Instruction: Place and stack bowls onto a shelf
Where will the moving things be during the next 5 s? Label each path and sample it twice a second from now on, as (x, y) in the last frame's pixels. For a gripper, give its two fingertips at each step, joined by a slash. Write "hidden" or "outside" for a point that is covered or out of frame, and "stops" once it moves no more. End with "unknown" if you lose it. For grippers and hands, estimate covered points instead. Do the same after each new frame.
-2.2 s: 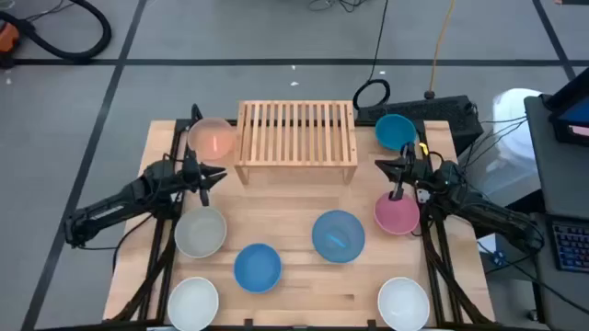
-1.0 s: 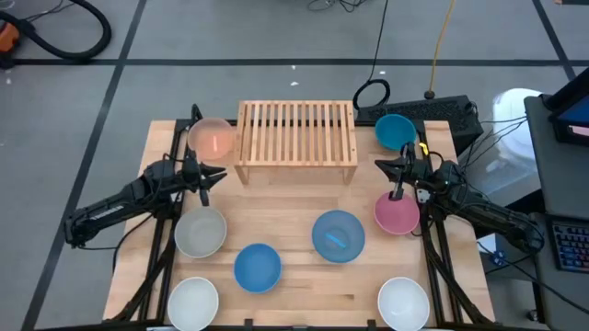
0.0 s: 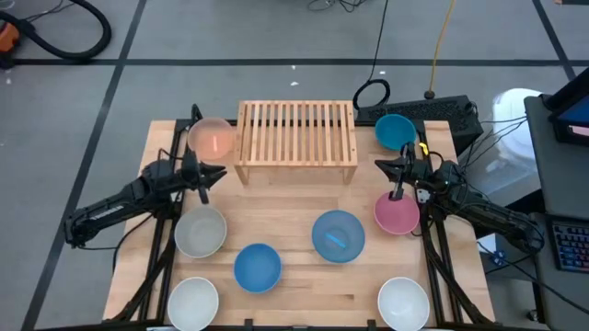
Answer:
robot's left gripper: (227, 169)/(228, 173) (226, 165)/(227, 169) (211, 153)/(213, 156) (184, 155)/(189, 155) (200, 163)/(205, 164) (189, 148)/(194, 147) (189, 144)/(194, 142) (196, 145)/(200, 144) (198, 146)/(202, 147) (184, 153)/(188, 151) (191, 158)/(195, 156)

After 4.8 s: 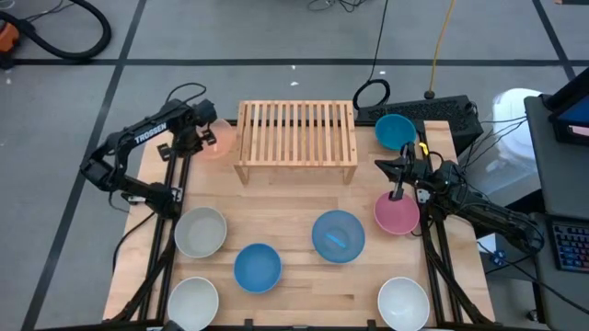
translucent pink bowl: (211, 139) (211, 139) (211, 139) (211, 139) (212, 140) (213, 142) (214, 143) (219, 147) (219, 147) (208, 138) (205, 124)
robot's left gripper: (186, 158)/(191, 156) (195, 156)/(199, 154) (196, 156)/(200, 154) (196, 154)/(200, 151) (196, 155)/(200, 152) (197, 155)/(201, 153) (202, 163)/(205, 160) (206, 164)/(207, 163) (201, 158)/(201, 158) (192, 146)/(192, 146) (186, 122)/(186, 122)

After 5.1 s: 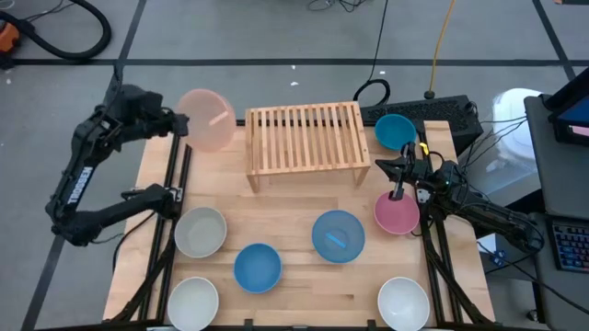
translucent pink bowl: (205, 120) (240, 121) (262, 130) (264, 136) stops
robot's left gripper: (190, 118)/(190, 118) (230, 108)/(231, 108) (250, 117)/(251, 118) (253, 113)/(254, 115) (251, 99)/(252, 101) (219, 102)/(220, 104) (167, 109)/(168, 111) (153, 136)/(155, 138) (151, 158)/(152, 160) (168, 165)/(169, 167) (169, 162)/(169, 164)
robot's right gripper: (374, 162)/(374, 162) (374, 162)/(374, 162) (374, 162)/(374, 162) (374, 162)/(374, 162) (374, 162)/(374, 162) (374, 162)/(374, 162) (375, 162)/(375, 162) (381, 158)/(381, 158) (377, 156)/(377, 156) (376, 156)/(376, 156) (381, 148)/(381, 147)

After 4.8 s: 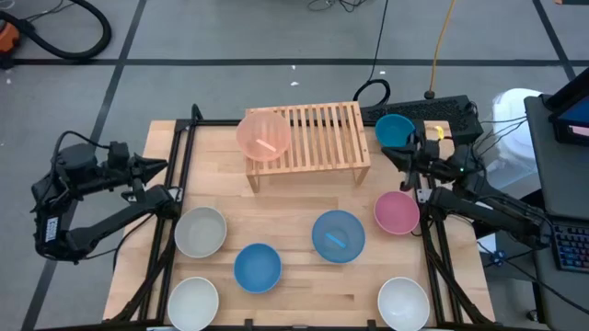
translucent pink bowl: (263, 136) (263, 136) (263, 136) (263, 136) (263, 136) (247, 132) stops
slatted wooden shelf: (306, 143) (306, 143) (306, 143) (306, 143) (306, 143) (289, 141) stops
robot's left gripper: (169, 162)/(169, 164) (169, 162)/(169, 164) (169, 164)/(170, 166) (169, 165)/(170, 167) (169, 166)/(170, 168) (169, 166)/(170, 168) (170, 174)/(170, 176) stops
robot's right gripper: (382, 146)/(382, 146) (376, 150)/(377, 146) (375, 155)/(377, 151) (357, 180)/(357, 176) (344, 186)/(345, 181) (329, 184)/(329, 180) (335, 190)/(335, 185) (348, 218)/(348, 214) (345, 221)/(346, 217) (340, 216)/(341, 212) (347, 217)/(348, 212)

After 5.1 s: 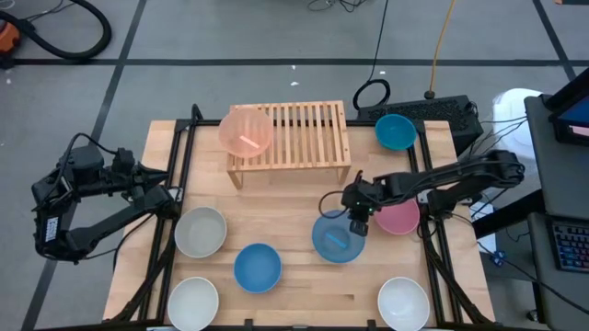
translucent pink bowl: (247, 132) (247, 132) (247, 132) (247, 132) (247, 132) (249, 133) (253, 133) (256, 133) (260, 135) (267, 134) (265, 133)
translucent blue bowl: (338, 236) (345, 239) (332, 220) (317, 181) (287, 146) (276, 136) (270, 132) (264, 128) (262, 121) (265, 122) (264, 129)
robot's right gripper: (347, 217)/(348, 213) (341, 216)/(341, 216) (330, 196)/(330, 196) (319, 152)/(320, 152) (290, 113)/(290, 113) (277, 98)/(277, 98) (268, 93)/(268, 93) (264, 100)/(264, 100) (262, 94)/(262, 92) (253, 99)/(255, 91) (253, 100)/(254, 90)

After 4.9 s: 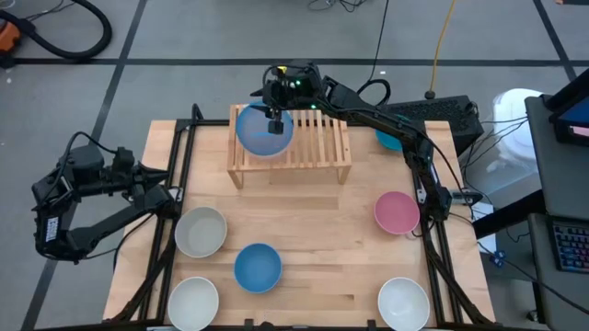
robot's left gripper: (170, 174)/(170, 176) (177, 155)/(178, 157) (226, 117)/(227, 119) (249, 117)/(250, 119) (250, 120)/(251, 122) (244, 114)/(245, 117) (210, 137)/(211, 139) (199, 145)/(200, 147) (185, 156)/(186, 158) (181, 160)/(182, 163) (181, 160)/(182, 163)
robot's right gripper: (252, 104)/(252, 94) (282, 89)/(284, 78) (325, 78)/(329, 67) (338, 81)/(343, 70) (338, 83)/(343, 71) (335, 89)/(338, 77) (358, 116)/(360, 106) (343, 153)/(343, 143) (323, 180)/(323, 171) (315, 225)/(316, 216) (322, 243)/(322, 234)

